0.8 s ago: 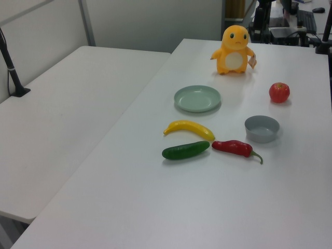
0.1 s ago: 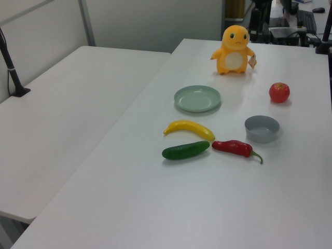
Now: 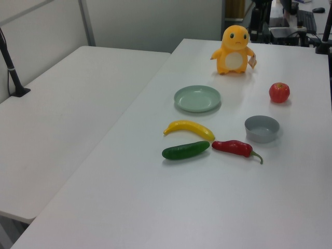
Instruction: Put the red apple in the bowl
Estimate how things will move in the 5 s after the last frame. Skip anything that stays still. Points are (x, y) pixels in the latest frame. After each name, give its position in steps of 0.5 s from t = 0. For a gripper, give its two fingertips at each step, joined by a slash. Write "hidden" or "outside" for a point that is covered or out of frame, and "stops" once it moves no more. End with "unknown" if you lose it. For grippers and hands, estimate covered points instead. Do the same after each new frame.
red apple: (279, 92) (279, 92) (279, 92) (279, 92) (279, 92) (278, 92) (278, 90) (277, 64) (276, 40) (274, 56) (267, 89)
gripper: (259, 32)/(254, 41) (269, 26)/(270, 35) (283, 38)/(287, 47) (285, 63)/(289, 74) (283, 81)/(287, 92) (278, 91)/(282, 103) (277, 93)/(281, 103) (278, 69)/(282, 78) (275, 40)/(281, 46) (273, 55)/(279, 63) (268, 94)/(272, 103)

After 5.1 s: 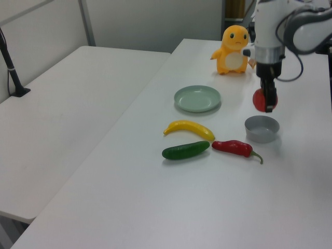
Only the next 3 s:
red apple: (265, 100) (262, 118) (258, 125) (264, 126) stops
gripper: (266, 102)/(269, 113) (263, 120)/(266, 131) (261, 120)/(264, 133) (257, 99)/(257, 112) (264, 35)/(261, 44) (265, 24)/(259, 32) (253, 27)/(248, 35)

